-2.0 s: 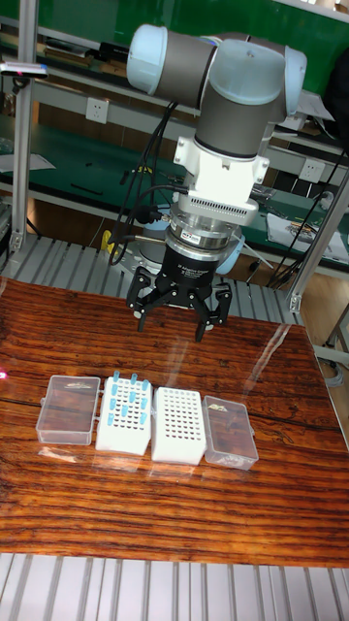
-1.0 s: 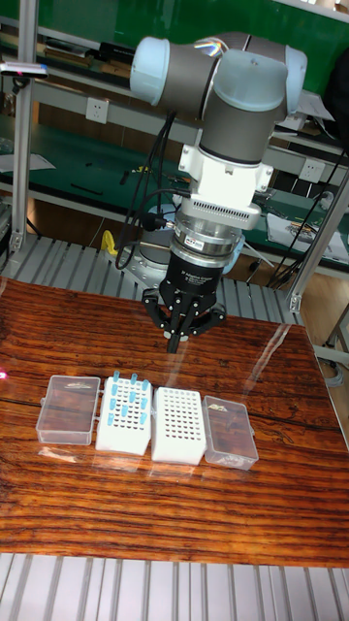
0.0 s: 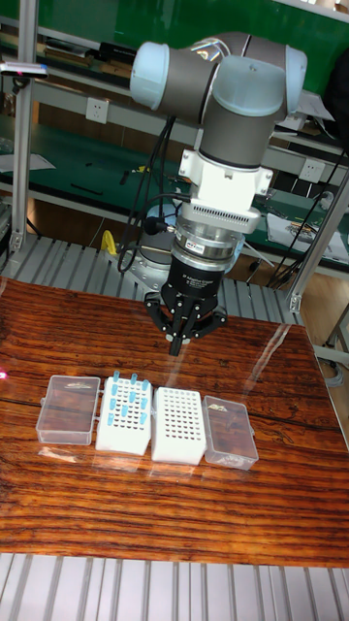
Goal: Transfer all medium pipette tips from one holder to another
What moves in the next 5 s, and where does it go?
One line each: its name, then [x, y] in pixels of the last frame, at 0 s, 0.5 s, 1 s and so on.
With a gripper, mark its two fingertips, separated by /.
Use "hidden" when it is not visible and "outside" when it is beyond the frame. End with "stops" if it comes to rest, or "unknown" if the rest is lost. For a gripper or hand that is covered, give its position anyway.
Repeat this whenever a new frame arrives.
black two-finger gripper: [171, 355]/[176, 355] [174, 353]/[178, 353] [167, 345]/[172, 346] [159, 355]/[174, 356] [150, 364]/[176, 367] [145, 373]/[173, 375] [143, 380]/[167, 382] [141, 386]/[162, 387] [141, 388]/[159, 388] [140, 390]/[156, 390] [140, 390]/[154, 390]

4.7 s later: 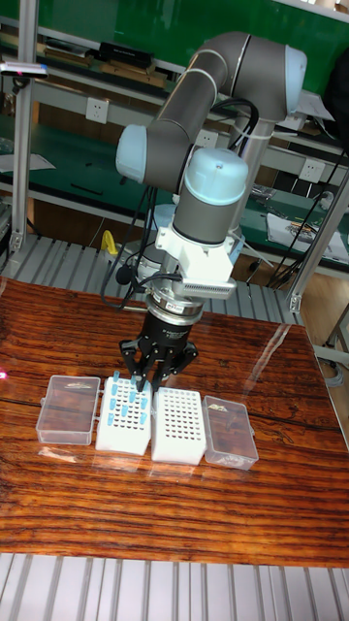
blue pipette tip: [145, 387] [145, 387] [145, 387] [145, 387] [146, 387] [145, 386] [144, 383] [148, 377] [167, 375] [171, 376] [171, 377]
black two-finger gripper: [140, 391]/[155, 391] [140, 390]/[153, 390] [141, 389]/[151, 389] [142, 388]/[151, 388] [143, 387]/[151, 387] [142, 384]/[150, 384] [143, 379]/[150, 380] [147, 372]/[155, 372] [167, 368]/[175, 368] [171, 368]/[179, 369] [170, 370]/[179, 371]

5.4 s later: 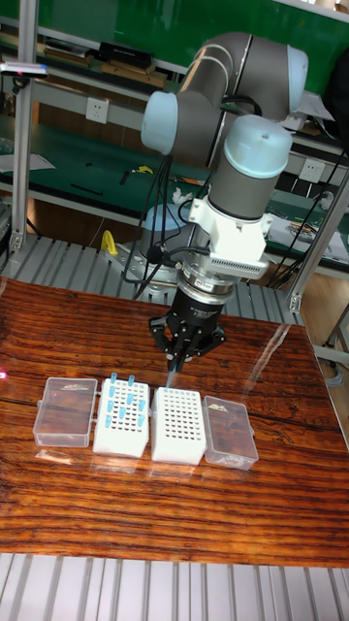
blue pipette tip: [171, 378] [170, 379] [170, 379] [169, 382] [168, 385] [167, 388] [166, 389] [166, 389] [166, 389] hidden hidden
black two-finger gripper: [170, 371]/[178, 372] [170, 371]/[178, 372] [169, 372]/[177, 373] [169, 372]/[178, 373] [168, 373]/[179, 374] [168, 373]/[180, 374] [162, 377]/[176, 379] [151, 391]/[165, 393] [141, 404]/[156, 406] [138, 406]/[153, 407] [135, 408]/[150, 409]

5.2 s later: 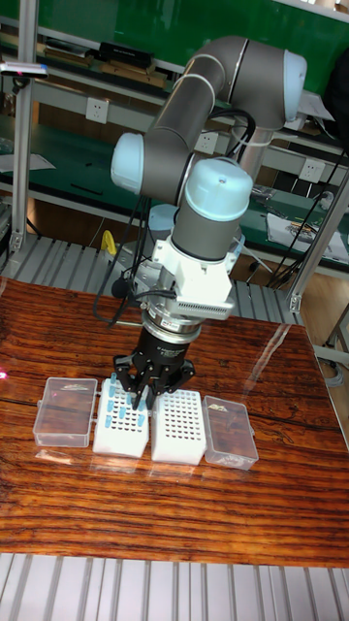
blue pipette tip: [141, 407] [142, 407] [142, 406] [142, 404] [142, 402] [157, 392] [177, 380] [197, 377] [205, 377] [201, 378] [200, 380]
black two-finger gripper: [134, 409]/[149, 410] [136, 408]/[148, 409] [138, 406]/[148, 407] [139, 402]/[148, 403] [141, 398]/[149, 399] [156, 386]/[164, 387] [176, 373]/[184, 374] [197, 368]/[205, 370] [205, 368]/[213, 370] [201, 369]/[208, 371] [200, 372]/[208, 373]

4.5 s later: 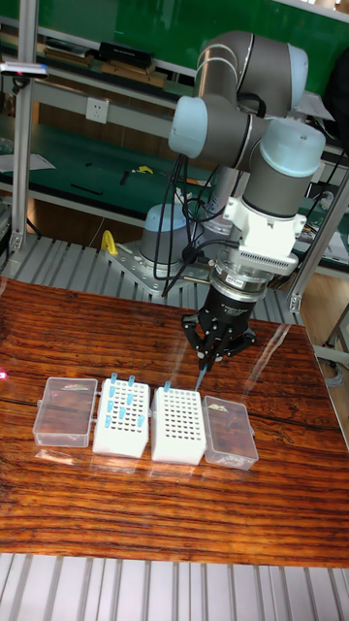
blue pipette tip: [201, 378] [200, 380] [199, 382] [198, 385] [196, 389] [195, 392] stops
black two-finger gripper: [201, 369]/[208, 371] [200, 372]/[208, 373] [199, 374]/[207, 376] [187, 381]/[197, 382] [172, 389]/[184, 390] [156, 397]/[171, 398] [147, 411]/[162, 413] [138, 426]/[152, 427] [138, 425]/[151, 426] [138, 424]/[149, 425] [138, 423]/[147, 423]

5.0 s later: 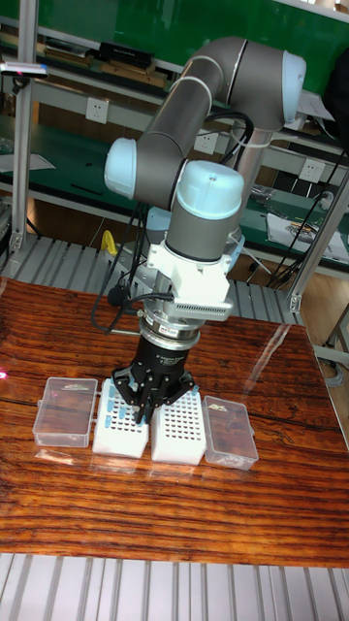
blue pipette tip: [142, 422] [143, 418] [144, 414] [151, 407] [167, 395] [176, 391] [184, 389] stops
black two-finger gripper: [138, 423]/[147, 423] [140, 416]/[149, 416] [142, 409]/[151, 409] [150, 400]/[158, 400] [166, 388]/[174, 389] [176, 384]/[184, 385] [185, 381]/[193, 382] [188, 380]/[196, 381] [187, 381]/[195, 382] [186, 383]/[195, 384] [186, 384]/[195, 385]

